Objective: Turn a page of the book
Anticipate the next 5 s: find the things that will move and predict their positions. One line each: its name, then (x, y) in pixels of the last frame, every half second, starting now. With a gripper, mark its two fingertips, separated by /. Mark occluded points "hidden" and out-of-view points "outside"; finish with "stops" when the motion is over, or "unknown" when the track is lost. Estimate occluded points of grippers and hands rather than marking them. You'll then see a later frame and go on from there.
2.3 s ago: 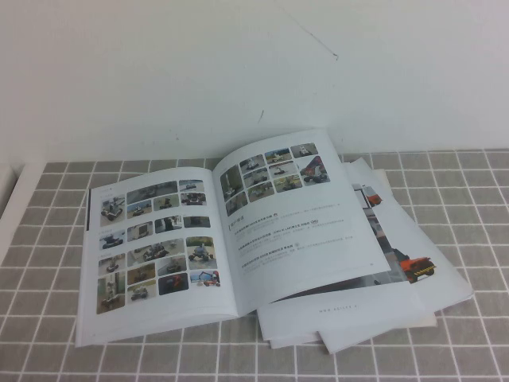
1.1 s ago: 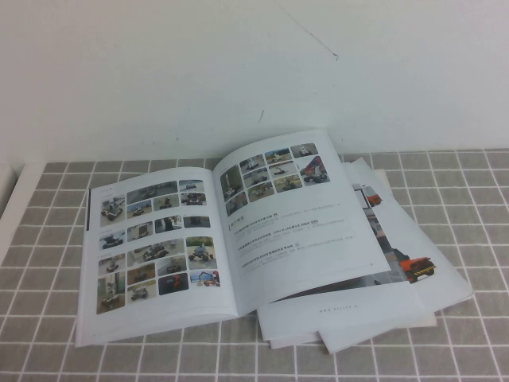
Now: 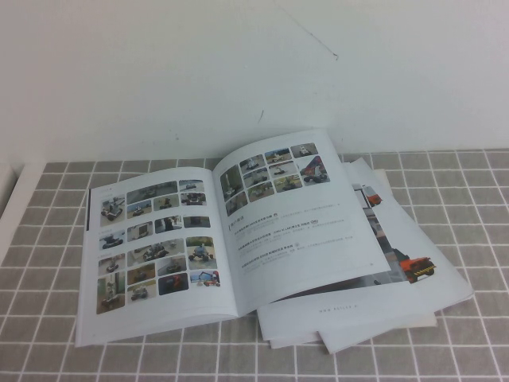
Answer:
robot's left gripper: outside outside outside outside outside (98, 224)/(98, 224) (151, 227)/(151, 227) (143, 252)/(143, 252) (149, 283)/(149, 283) stops
robot's right gripper: outside outside outside outside outside (455, 204)/(457, 203) (379, 212)/(390, 206) (370, 209)/(381, 205) (357, 200)/(370, 197) (350, 210)/(363, 207) (358, 214)/(370, 211)

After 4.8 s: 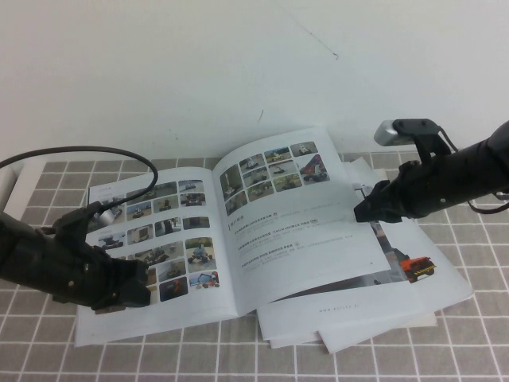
robot's right gripper: (359, 210)/(372, 207) (358, 193)/(371, 190) (349, 199)/(361, 196) (348, 207)/(360, 204) (349, 205)/(361, 203) (350, 204)/(362, 202) (349, 209)/(361, 207) (340, 211)/(352, 210) (347, 206)/(358, 205) (353, 207)/(364, 207) (353, 183)/(364, 182)

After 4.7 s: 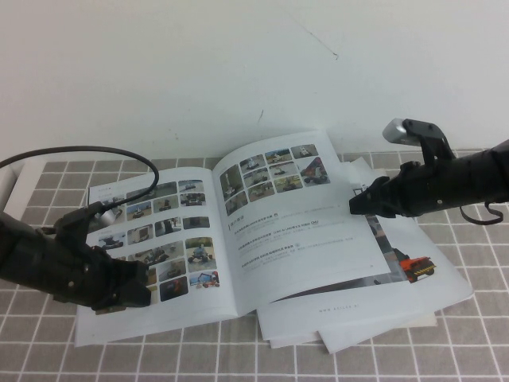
book page with photos: (291, 218) (291, 218) (291, 218) (290, 219) (286, 216) (278, 202) (253, 198) (221, 202) (198, 202) (170, 229) (153, 251)
robot's left gripper: (150, 286)/(150, 286) (151, 285)/(151, 285) (151, 284)/(151, 284) (151, 284)/(151, 284) (151, 284)/(151, 284) (151, 284)/(151, 284) (151, 284)/(151, 284) (152, 283)/(152, 283) (163, 157)/(163, 157) (139, 111)/(139, 111) (140, 254)/(140, 254)
robot's right gripper: (354, 204)/(366, 204) (349, 182)/(361, 181) (347, 195)/(358, 194) (347, 200)/(357, 200) (345, 212)/(355, 212) (321, 181)/(328, 183) (261, 199)/(267, 198) (208, 248)/(218, 240) (201, 257)/(210, 246) (202, 260)/(209, 250) (221, 258)/(221, 258)

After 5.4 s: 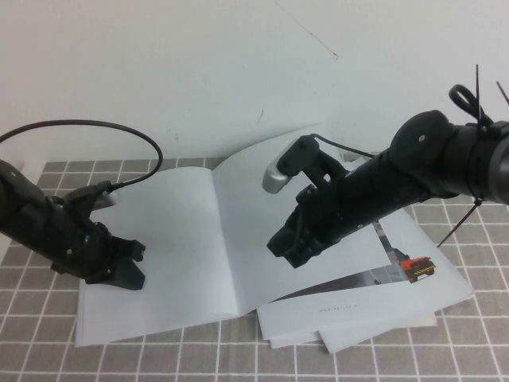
robot's left gripper: (143, 270)/(143, 270) (144, 269)/(144, 269) (116, 138)/(116, 138) outside outside outside outside outside outside stops
robot's right gripper: (275, 245)/(275, 245) (301, 261)/(301, 261) (389, 77)/(389, 77) outside outside outside outside outside outside outside outside

